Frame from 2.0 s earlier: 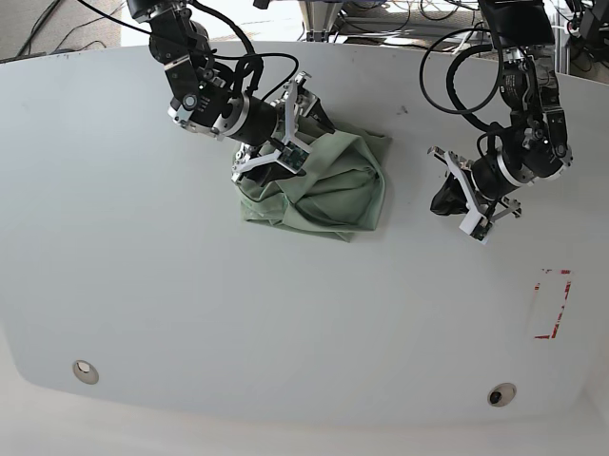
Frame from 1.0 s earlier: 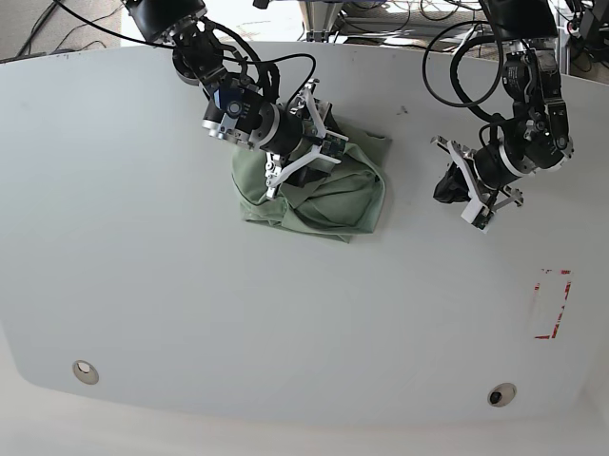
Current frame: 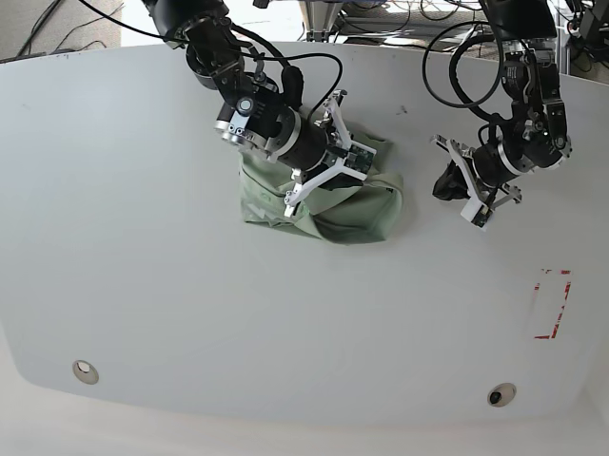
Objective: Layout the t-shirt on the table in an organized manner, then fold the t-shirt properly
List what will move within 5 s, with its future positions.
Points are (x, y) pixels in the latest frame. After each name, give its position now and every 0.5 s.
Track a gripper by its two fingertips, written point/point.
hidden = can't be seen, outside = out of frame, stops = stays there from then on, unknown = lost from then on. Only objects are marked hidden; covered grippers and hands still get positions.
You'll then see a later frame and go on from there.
green polo shirt: (322, 181) (342, 182) (343, 181) (344, 180) (344, 180) (344, 180) (346, 179) (339, 189) stops
robot's left gripper: (436, 201)/(436, 201) (435, 198)/(435, 198) (440, 210)/(440, 210) (473, 227)/(473, 227) (415, 238)/(415, 238) (328, 188)/(328, 188) (367, 166)/(367, 166) (378, 204)/(378, 203) (376, 237)/(376, 237) (376, 221)/(375, 221) (351, 176)/(351, 176)
robot's right gripper: (358, 182)/(356, 186) (392, 190)/(390, 194) (390, 169)/(381, 188) (381, 179)/(357, 221) (291, 215)/(258, 248) (284, 227)/(275, 234) (294, 207)/(287, 212) (281, 171)/(274, 176) (273, 167)/(265, 173) (273, 200)/(265, 207) (278, 200)/(271, 206)

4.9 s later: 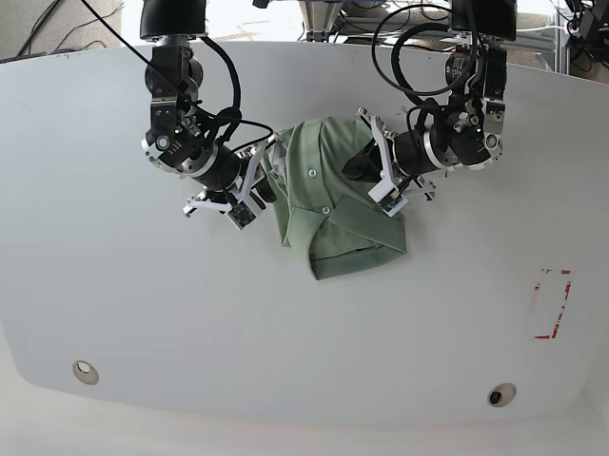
green polo shirt: (339, 194) (343, 194) (352, 189) (359, 185) (359, 185) (362, 186) (436, 179) (510, 171) (560, 164) (588, 158) (599, 153)
robot's left gripper: (348, 180)/(348, 180) (372, 170)/(372, 170) (397, 172)/(397, 172) (365, 209)/(365, 209) (325, 239)/(325, 239) (325, 217)/(325, 217) (399, 212)/(399, 212) (483, 197)/(483, 197) (547, 190)/(547, 190) (568, 185)/(568, 185) (580, 234)/(580, 234)
robot's right gripper: (274, 202)/(266, 207) (287, 186)/(280, 191) (282, 181)/(274, 186) (257, 199)/(248, 205) (244, 195)/(236, 201) (210, 199)/(201, 204) (202, 200)/(193, 205) (201, 195)/(192, 199) (202, 195)/(193, 200) (201, 194)/(192, 199) (201, 203)/(192, 208)

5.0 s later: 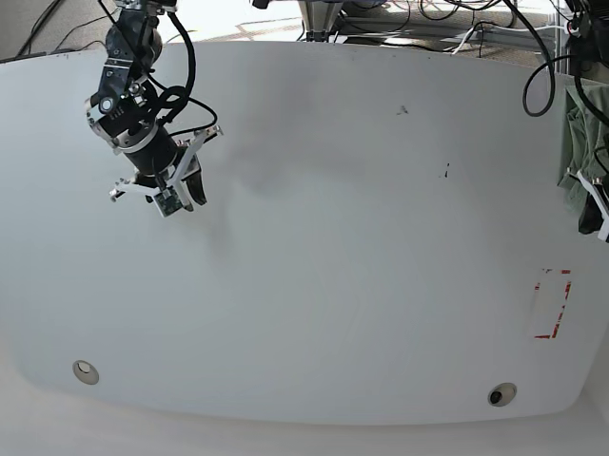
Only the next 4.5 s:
robot's left gripper: (580, 234)/(580, 234) (502, 265)/(502, 265) (415, 240)/(415, 240) (407, 110)/(407, 110) (418, 2)/(417, 2) outside outside outside (399, 8)/(399, 8) (404, 18)/(404, 18)
robot's right gripper: (201, 203)/(192, 208) (215, 231)/(206, 236) (205, 216)/(197, 220) (188, 126)/(179, 130) (192, 32)/(184, 34) outside outside outside (232, 0)/(226, 1) (233, 9)/(226, 10)

